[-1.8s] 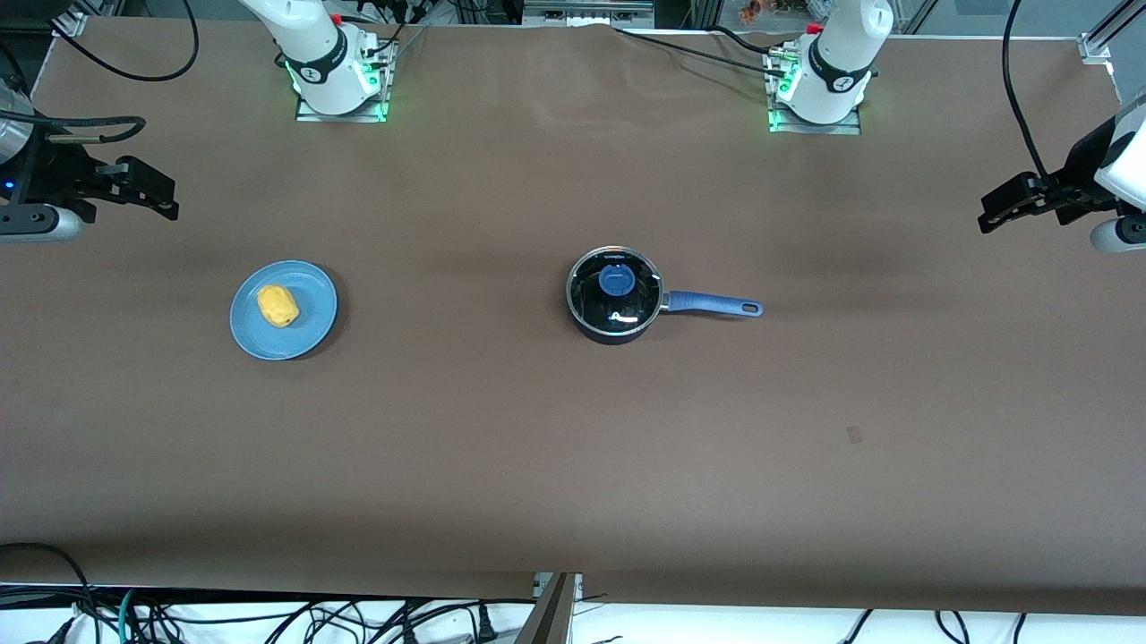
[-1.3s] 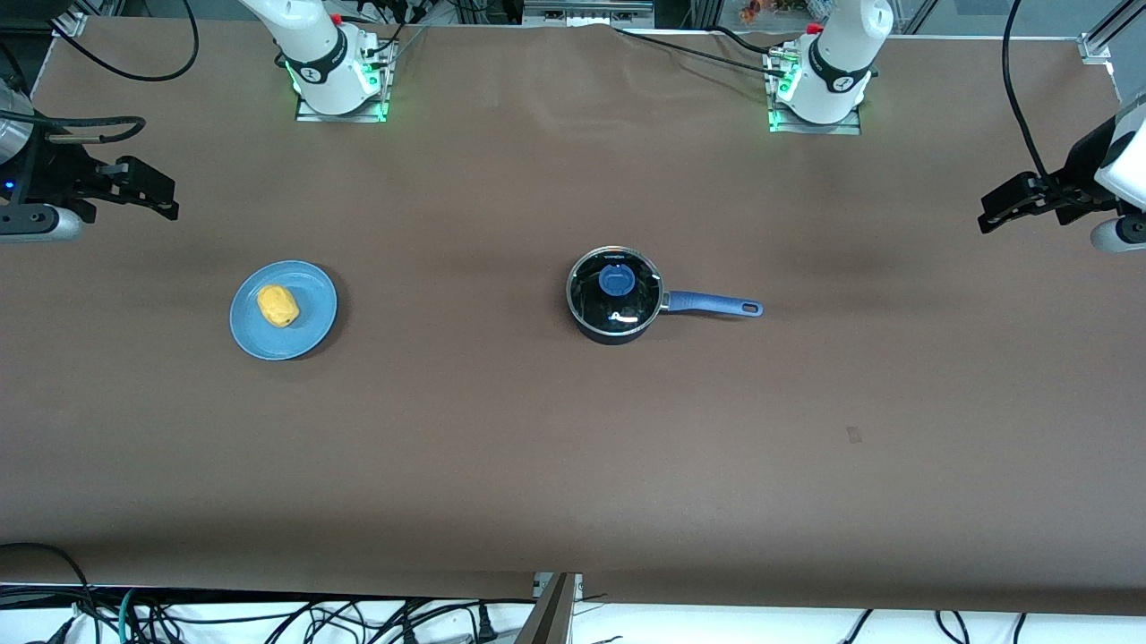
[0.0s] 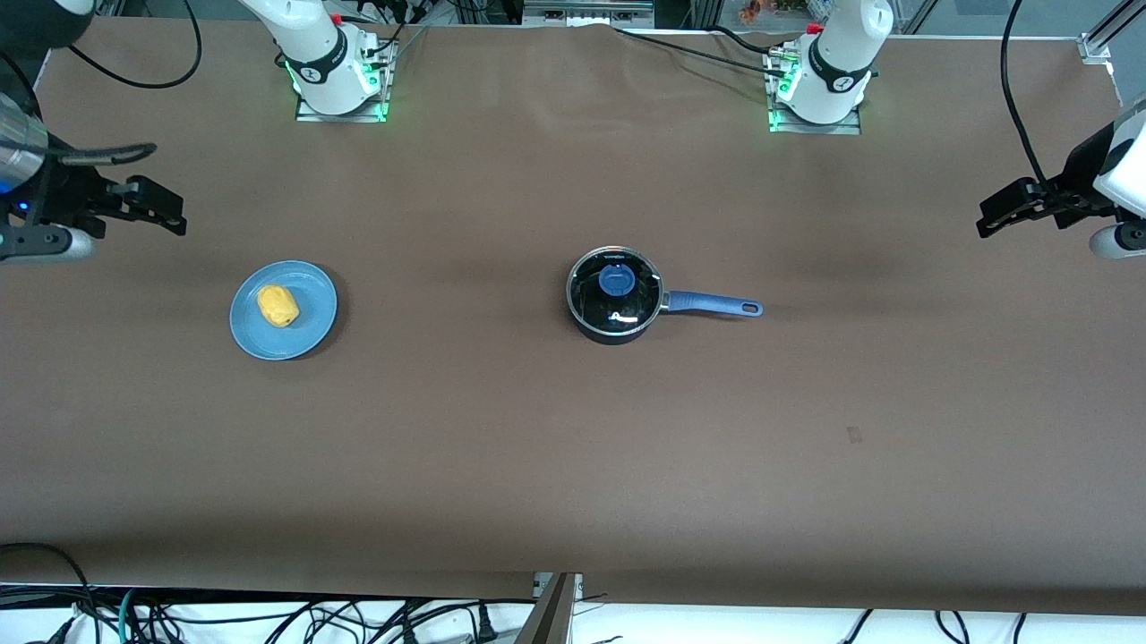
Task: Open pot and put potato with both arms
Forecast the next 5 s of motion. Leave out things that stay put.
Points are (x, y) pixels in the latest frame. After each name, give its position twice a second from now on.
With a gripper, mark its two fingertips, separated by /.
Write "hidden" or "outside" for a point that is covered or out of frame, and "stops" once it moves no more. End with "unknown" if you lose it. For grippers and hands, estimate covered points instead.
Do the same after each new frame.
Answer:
yellow potato: (278, 306) (278, 306) (278, 306) (278, 306) (278, 306) (278, 306) (278, 306) (278, 306) (278, 306) (291, 318) (308, 334)
robot's left gripper: (983, 230)/(1054, 221) (981, 231)/(1053, 222) (965, 232)/(1034, 225) (905, 236)/(970, 227) (827, 245)/(890, 232) (669, 256)/(726, 241) (596, 286)/(650, 276) (594, 295)/(645, 291) (598, 290)/(647, 286) (597, 285)/(638, 283) (598, 287)/(633, 285)
robot's right gripper: (108, 232)/(181, 229) (123, 249)/(193, 247) (158, 301)/(220, 295) (223, 322)/(275, 313) (252, 318)/(299, 303) (247, 323)/(290, 299) (244, 325)/(286, 300) (247, 323)/(287, 298) (257, 318)/(282, 303) (257, 329)/(285, 315) (262, 340)/(290, 326)

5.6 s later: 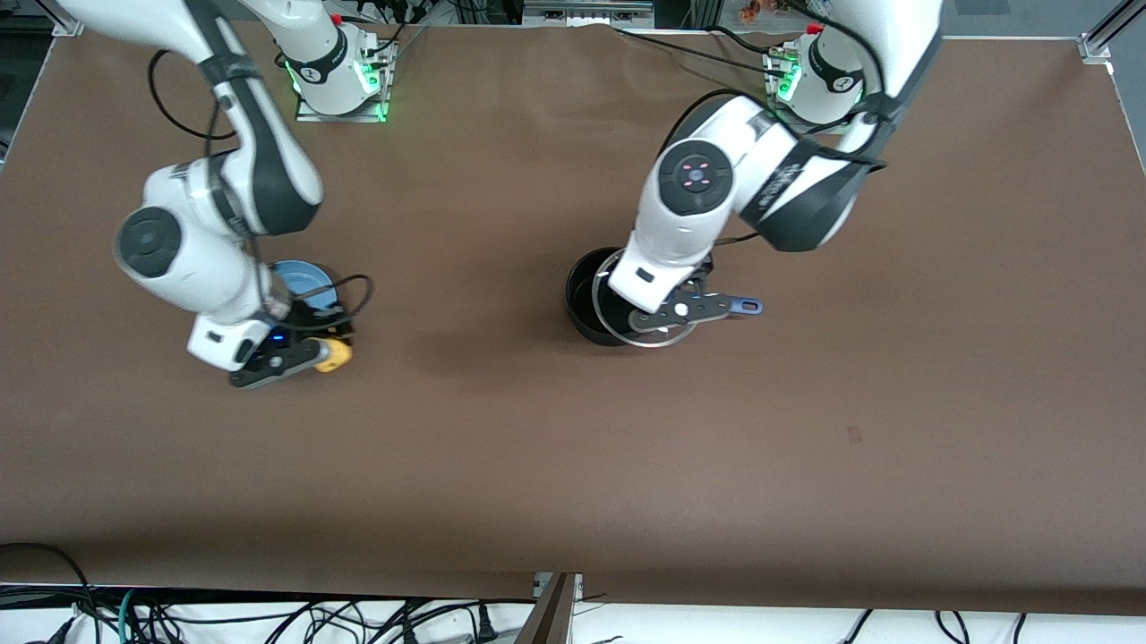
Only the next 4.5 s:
yellow potato: (329, 352) (434, 339) (539, 325) (609, 314) (616, 308) (618, 303) stops
glass lid with blue knob: (645, 299) (740, 310) (835, 322) (884, 324) (864, 318) stops
robot's left gripper: (630, 291)/(669, 284) (748, 303)/(790, 297) (877, 324)/(919, 322) (871, 321)/(909, 322) (863, 308)/(899, 310) (867, 312)/(919, 315) (913, 323)/(971, 322) (982, 295)/(1051, 288) (992, 292)/(1061, 283) (976, 291)/(1045, 283)
robot's right gripper: (313, 354)/(344, 341) (473, 341)/(505, 339) (564, 327)/(595, 331) (602, 305)/(632, 309) (605, 300)/(634, 304) (582, 292)/(629, 299) (538, 292)/(592, 298) (395, 304)/(460, 303) (194, 278)/(268, 279) (100, 209)/(174, 218)

